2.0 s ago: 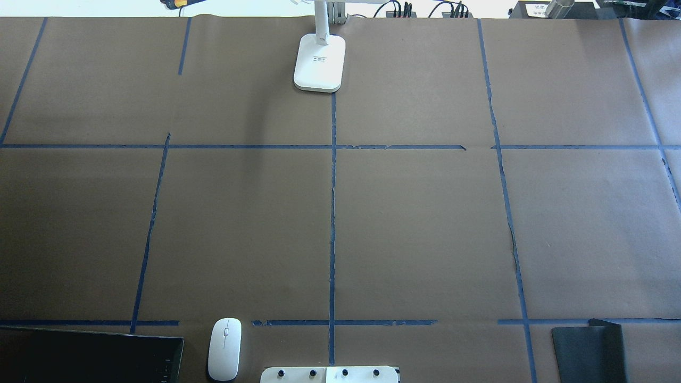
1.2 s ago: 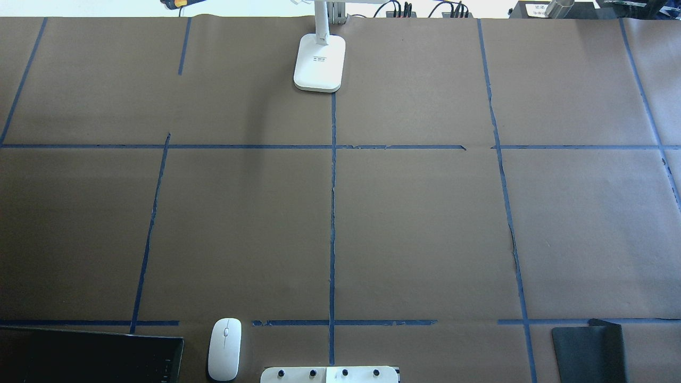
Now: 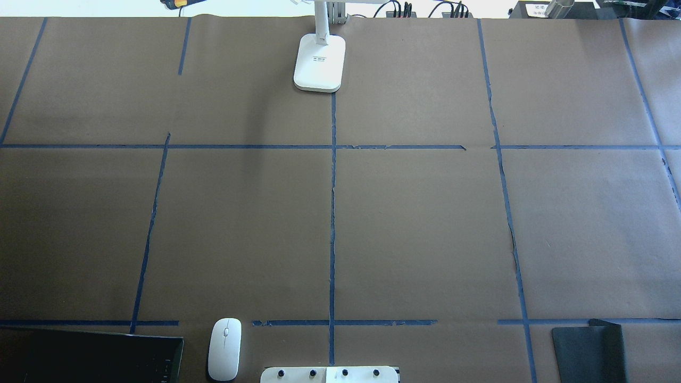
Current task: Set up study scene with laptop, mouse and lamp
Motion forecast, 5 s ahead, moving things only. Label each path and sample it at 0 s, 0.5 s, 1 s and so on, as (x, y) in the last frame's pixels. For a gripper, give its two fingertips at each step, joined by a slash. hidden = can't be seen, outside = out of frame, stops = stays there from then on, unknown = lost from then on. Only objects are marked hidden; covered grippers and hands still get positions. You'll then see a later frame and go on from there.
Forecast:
gray open laptop: (89, 357) (89, 357) (89, 357) (90, 357) (90, 357) (91, 357) (97, 352) (101, 335) (102, 313) (150, 249) (197, 185)
robot's left gripper: outside (22, 184)/(35, 219) (37, 238)/(34, 290) (37, 275)/(22, 332) (49, 300)/(30, 355) (57, 313)/(46, 345) (61, 319)/(59, 323) (51, 278)/(50, 282) (56, 236)/(55, 239) (118, 174)/(118, 177) (189, 113)/(189, 116)

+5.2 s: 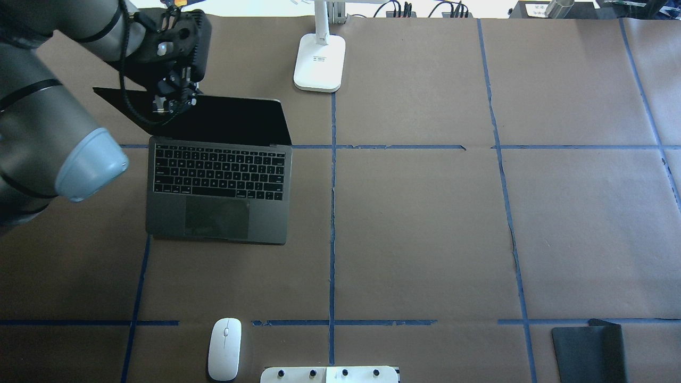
gray open laptop: (213, 164) (245, 140) (268, 124) stops
robot's left gripper: (204, 102)/(204, 104) (248, 75)/(248, 77) (268, 62)/(269, 65) (273, 57)/(276, 72) (251, 57)/(257, 89) (182, 88)/(196, 135) (114, 163)/(148, 190) (71, 196)/(114, 210) (64, 193)/(108, 207) stops
robot's right gripper: outside outside outside outside outside outside outside (632, 220)/(672, 219) (609, 281)/(650, 282) (606, 321)/(649, 322) (602, 331)/(641, 330)

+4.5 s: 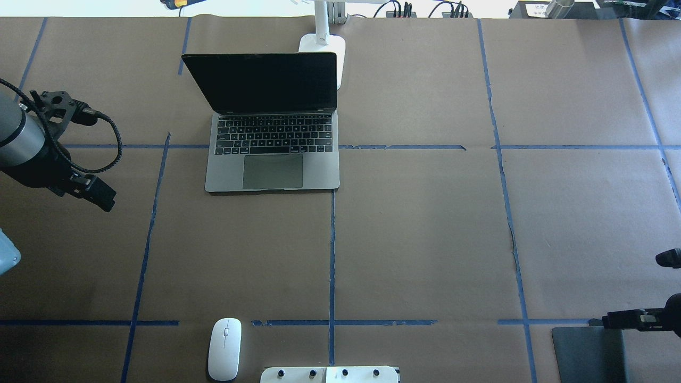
dark mouse pad: (589, 353) (589, 353) (589, 353) (589, 353) (584, 353) (572, 349) (530, 314) (478, 256) (421, 194) (384, 153) (373, 146)
robot's right gripper: (606, 321)/(649, 322) (602, 331)/(641, 330) (607, 346)/(646, 343) (602, 350)/(634, 348) (606, 347)/(615, 347) (594, 333)/(594, 333) (554, 293)/(555, 293) (497, 239)/(498, 239) (446, 176)/(446, 176) (409, 135)/(409, 135) (394, 124)/(396, 125)

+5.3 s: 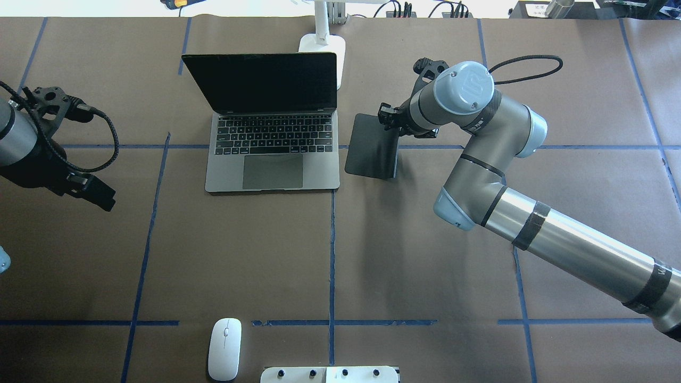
white computer mouse: (225, 349) (225, 349) (225, 349) (225, 349) (225, 349) (225, 349) (225, 349) (225, 349) (225, 348) (227, 343) (230, 333)
robot's left gripper: (66, 191)/(110, 205) (83, 190)/(129, 199) (147, 225)/(191, 236) (176, 269)/(221, 281) (186, 317)/(230, 330) (194, 358)/(237, 369) (197, 366)/(240, 375) (198, 364)/(242, 371) (201, 362)/(245, 369) (211, 361)/(245, 366) (214, 353)/(243, 357)
robot's right gripper: (389, 127)/(399, 131) (399, 122)/(434, 131) (458, 114)/(498, 116) (564, 129)/(605, 123) outside outside stops

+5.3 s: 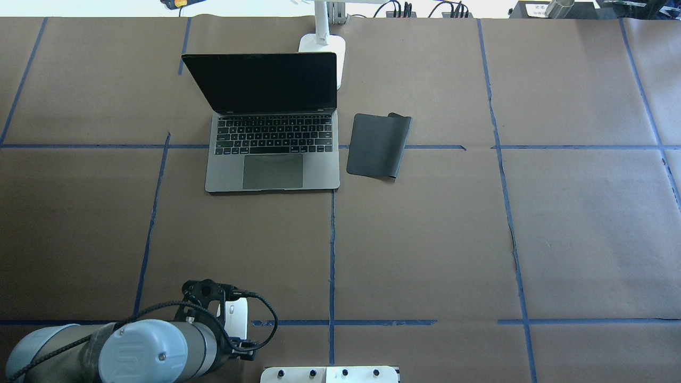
white computer mouse: (232, 327) (275, 284) (344, 227) (387, 176) (386, 157) (385, 138) stops
robot's left gripper: (219, 341)/(248, 345) (258, 301)/(287, 307) (326, 243)/(354, 248) (373, 187)/(400, 190) (381, 152)/(406, 154) (374, 148)/(398, 150) (369, 140)/(407, 140) (355, 139)/(394, 136) (299, 159)/(339, 158) (212, 156)/(251, 166) (103, 129)/(137, 147)

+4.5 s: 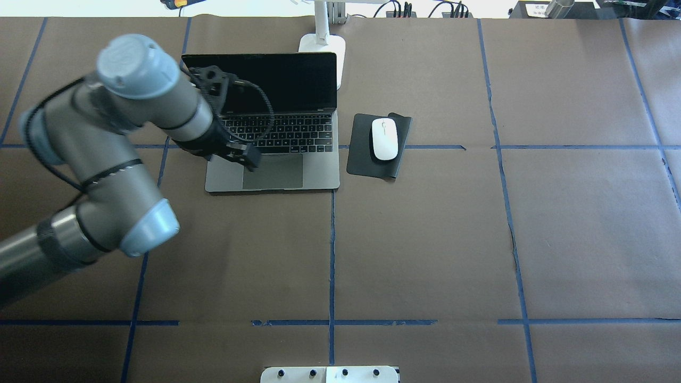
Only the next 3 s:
robot's left gripper: (212, 156)/(251, 166) (103, 129)/(137, 147) outside outside outside outside outside

